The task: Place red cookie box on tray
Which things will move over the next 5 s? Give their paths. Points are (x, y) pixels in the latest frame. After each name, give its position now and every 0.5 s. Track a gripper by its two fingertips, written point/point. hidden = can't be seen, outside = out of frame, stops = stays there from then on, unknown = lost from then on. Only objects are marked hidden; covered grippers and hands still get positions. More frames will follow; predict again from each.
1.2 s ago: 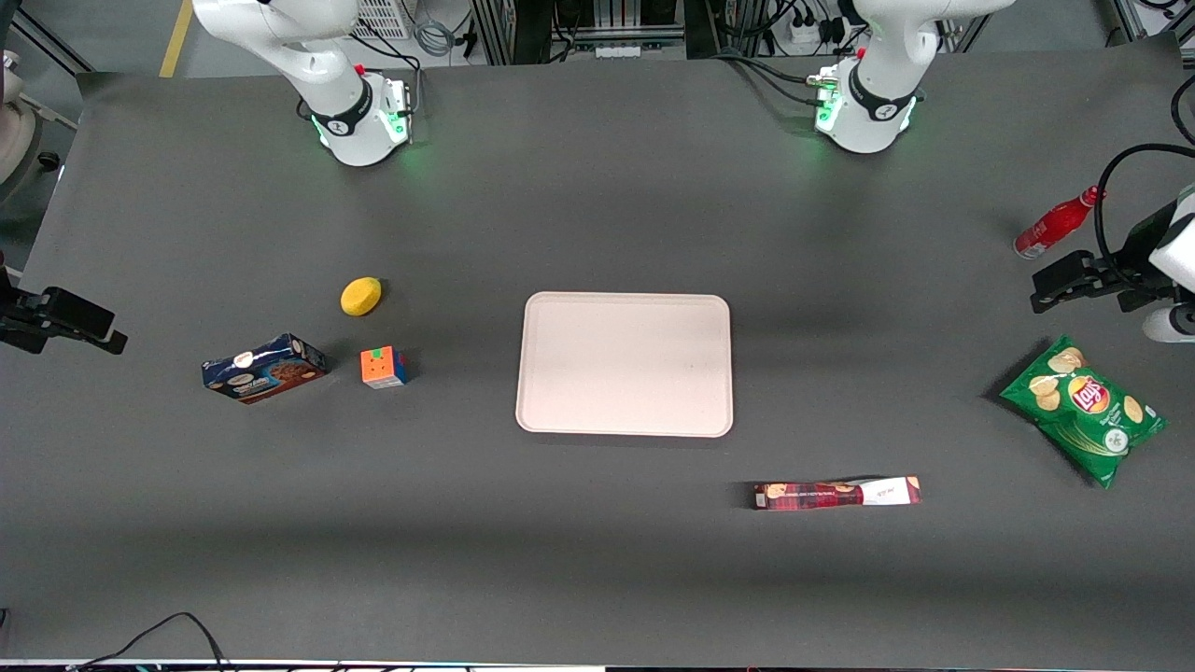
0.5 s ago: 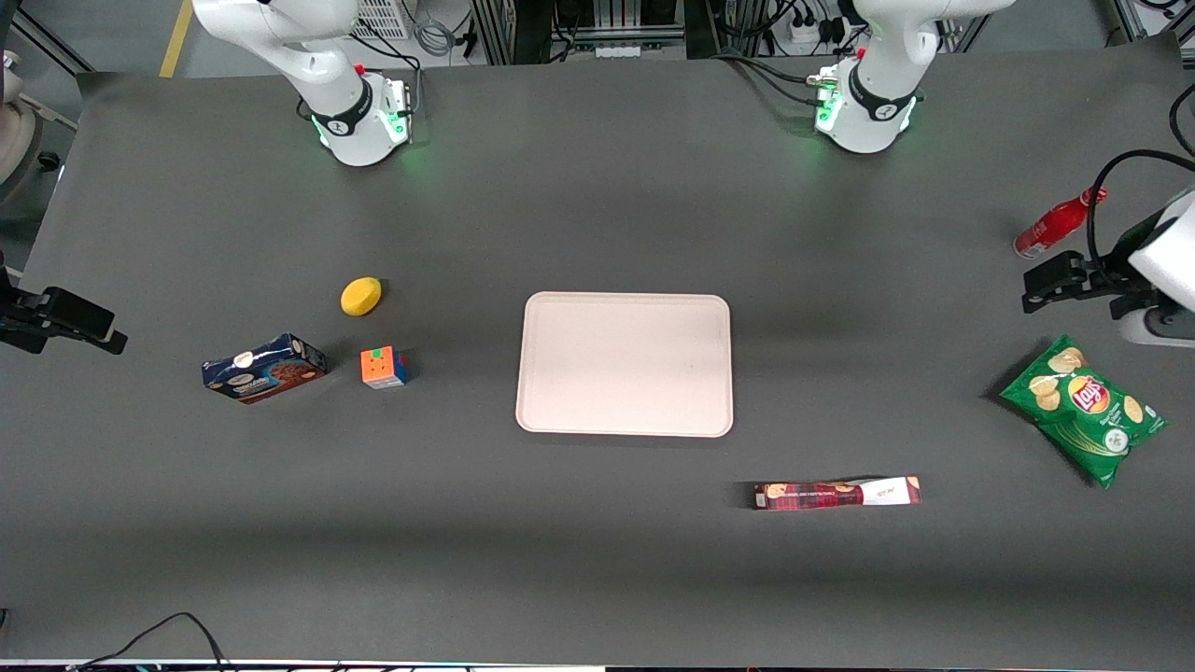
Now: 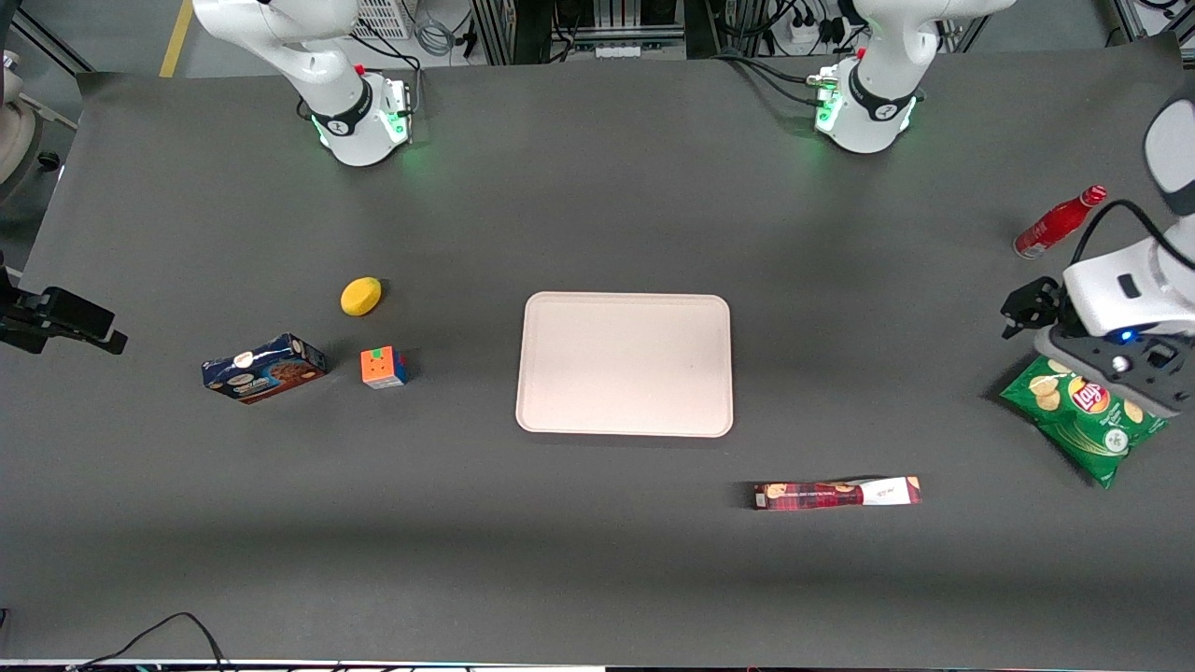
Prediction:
red cookie box: (836, 493) (836, 493) (836, 493) (836, 493) (836, 493) (836, 493) (837, 495) (849, 486) (841, 440) (776, 383) (730, 350)
gripper: (1007, 331)/(1079, 370) (976, 384)/(1013, 443) (900, 412)/(923, 470) (855, 436)/(873, 491) (839, 446)/(856, 500) (832, 455)/(849, 508) (832, 476)/(838, 495) (845, 475)/(849, 482) (847, 435)/(854, 439) (765, 367)/(772, 368) (716, 334)/(722, 334)

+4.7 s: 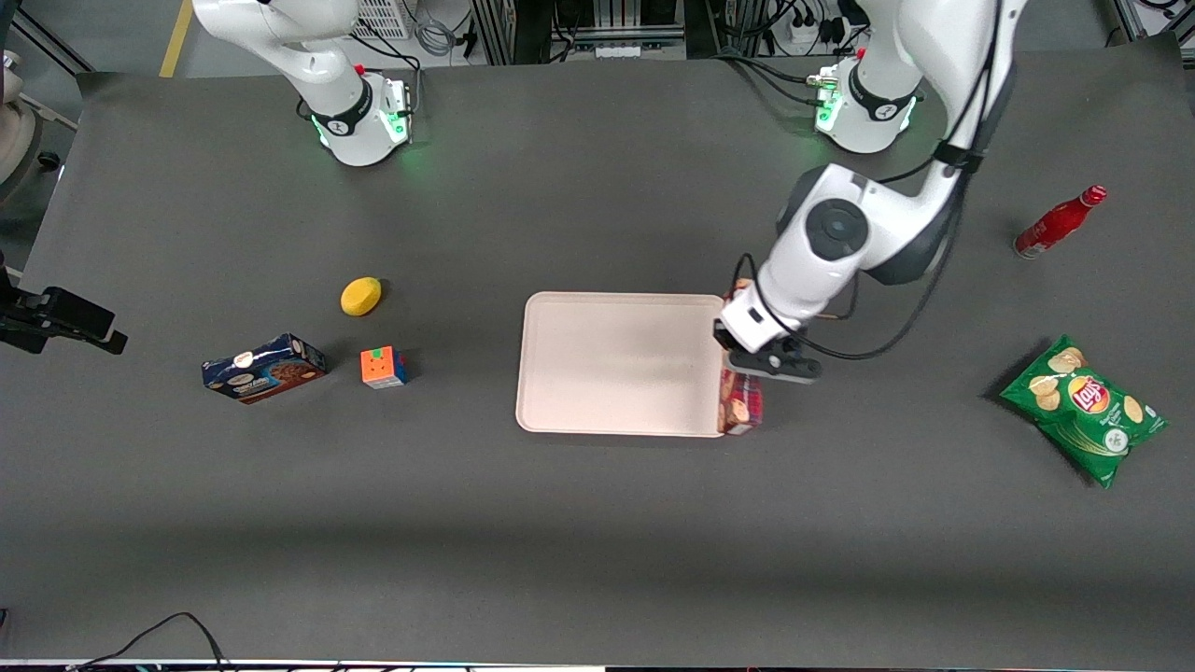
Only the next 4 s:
red cookie box: (741, 358) (721, 344) (717, 346) (713, 349) (709, 351) stops
gripper: (732, 352)/(739, 353) (712, 328)/(719, 329) (707, 325)/(714, 325) (703, 334)/(710, 335) (699, 343)/(706, 343) (697, 348)/(704, 348) (692, 361)/(735, 366) (804, 394)/(866, 407) (971, 330)/(1046, 344)

